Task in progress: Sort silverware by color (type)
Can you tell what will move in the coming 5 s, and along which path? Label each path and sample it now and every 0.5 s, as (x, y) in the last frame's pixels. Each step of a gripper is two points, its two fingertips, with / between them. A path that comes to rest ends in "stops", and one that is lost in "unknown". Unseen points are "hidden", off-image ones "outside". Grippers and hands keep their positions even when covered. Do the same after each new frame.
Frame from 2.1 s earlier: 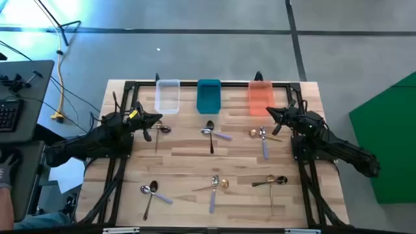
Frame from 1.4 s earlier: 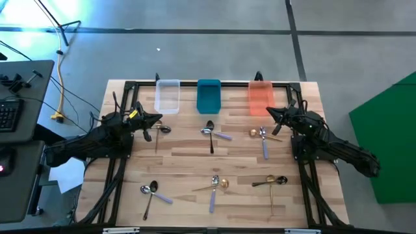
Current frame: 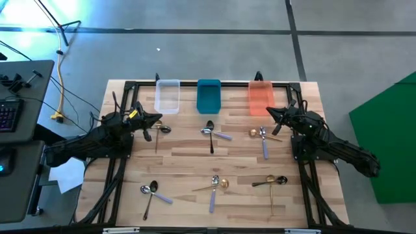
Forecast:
gold spoon: (263, 135) (263, 135) (263, 135) (263, 135) (263, 135) (263, 135) (263, 135) (261, 133) (246, 120) (231, 106) (214, 95)
robot's right gripper: (266, 108)/(266, 108) (266, 108)/(266, 108) (266, 109)/(266, 109) (265, 111)/(265, 111) (256, 109)/(256, 109) (255, 126)/(256, 122) (257, 136)/(258, 132) (255, 136)/(256, 133) (255, 135)/(255, 135) (235, 112)/(235, 112) (206, 87)/(206, 87)

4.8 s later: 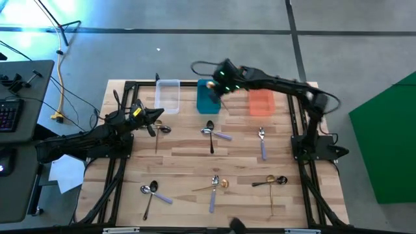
gold spoon: (218, 96) (207, 92) (209, 93) (210, 95) stops
robot's left gripper: (164, 109)/(164, 110) (164, 109)/(164, 109) (164, 109)/(164, 109) (164, 109)/(164, 109) (164, 110)/(164, 110) (167, 119)/(167, 119) (170, 127)/(171, 127) (184, 132)/(184, 132) (197, 131)/(197, 131) (202, 129)/(202, 129) (195, 129)/(195, 129)
robot's right gripper: (213, 90)/(213, 90) (204, 87)/(204, 87) (207, 89)/(207, 89) (208, 93)/(209, 93) (210, 91)/(212, 89) (205, 97)/(205, 97) (223, 117)/(223, 117) (234, 123)/(234, 123) (230, 135)/(231, 132) (216, 136)/(218, 130) (214, 137)/(216, 132)

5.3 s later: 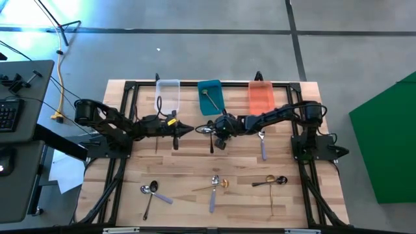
silver spoon with lavender handle: (216, 133) (235, 119) (254, 104) (261, 98) stops
black spoon: hidden hidden hidden hidden hidden (157, 129) (157, 129) (157, 129) (157, 129) (156, 128) (160, 114)
robot's left gripper: (194, 129)/(194, 129) (194, 129)/(194, 129) (194, 127)/(194, 127) (196, 125)/(196, 125) (195, 124)/(195, 124) (189, 122)/(189, 122) (171, 124)/(171, 124) (154, 124)/(155, 127) (152, 125)/(153, 129) (153, 127)/(154, 129) (156, 123)/(157, 123)
robot's right gripper: (216, 135)/(216, 134) (222, 127)/(222, 126) (258, 97)/(259, 96) (259, 98)/(260, 97) (258, 96)/(261, 95) (248, 92)/(248, 92) (244, 102)/(244, 102) (247, 105)/(247, 105) stops

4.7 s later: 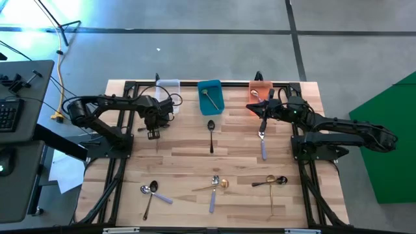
black spoon: (155, 127) (163, 106) (168, 94) (169, 95) (169, 96) stops
robot's left gripper: (153, 126)/(153, 127) (162, 115)/(162, 115) (167, 91)/(167, 91) (167, 95)/(167, 95) (168, 96)/(168, 96) (166, 93)/(168, 94) (182, 90)/(182, 90) (194, 119)/(194, 119) (201, 134)/(201, 134) (198, 132)/(199, 132) (199, 130)/(199, 131)
robot's right gripper: (246, 106)/(246, 105) (246, 106)/(246, 105) (246, 106)/(246, 105) (246, 106)/(246, 106) (246, 106)/(246, 106) (246, 107)/(246, 107) (246, 109)/(246, 109) (246, 109)/(246, 109) (247, 111)/(247, 110) (252, 141)/(252, 141) (253, 166)/(255, 162)

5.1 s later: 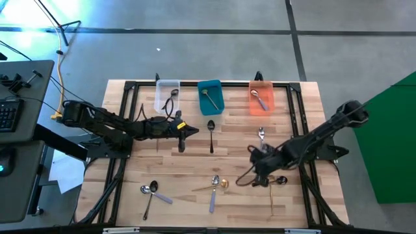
black spoon: (272, 182) hidden (272, 182) (272, 183) (263, 174) (249, 157) (231, 138) (227, 127) (225, 131) stops
robot's left gripper: (199, 130)/(199, 131) (199, 130)/(199, 131) (199, 131)/(199, 131) (199, 131)/(199, 132) (199, 131)/(199, 131) (199, 134)/(199, 134) (200, 132)/(200, 132) (206, 125)/(206, 131) (221, 122)/(222, 130) (227, 130)/(226, 136) (228, 133)/(228, 134)
robot's right gripper: (254, 172)/(255, 167) (263, 186)/(263, 179) (263, 185)/(263, 181) (262, 183)/(262, 183) (255, 180)/(255, 179) (240, 155)/(240, 155) (219, 135)/(219, 135) (222, 123)/(222, 122) (223, 128)/(223, 128) (223, 131)/(223, 131) (223, 132)/(223, 132)

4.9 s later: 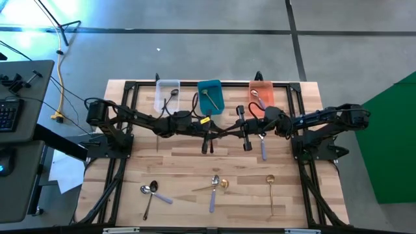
black spoon: (224, 133) (223, 135) (204, 122) (185, 109) (166, 96) (168, 97) (170, 99) hidden (171, 100) stops
robot's left gripper: (228, 133)/(228, 134) (227, 133)/(227, 133) (210, 118)/(210, 118) (173, 92)/(173, 92) (168, 95)/(168, 95) (169, 98)/(170, 98) (168, 92)/(171, 94) (180, 115)/(180, 115) (171, 154)/(171, 154) (163, 175)/(162, 179) (164, 190)/(161, 198)
robot's right gripper: (223, 132)/(223, 132) (223, 132)/(222, 128) (223, 128)/(222, 122) (223, 126)/(223, 125) (223, 126)/(223, 126) (223, 126)/(223, 126) (223, 125)/(223, 125) (221, 130)/(221, 130) stops

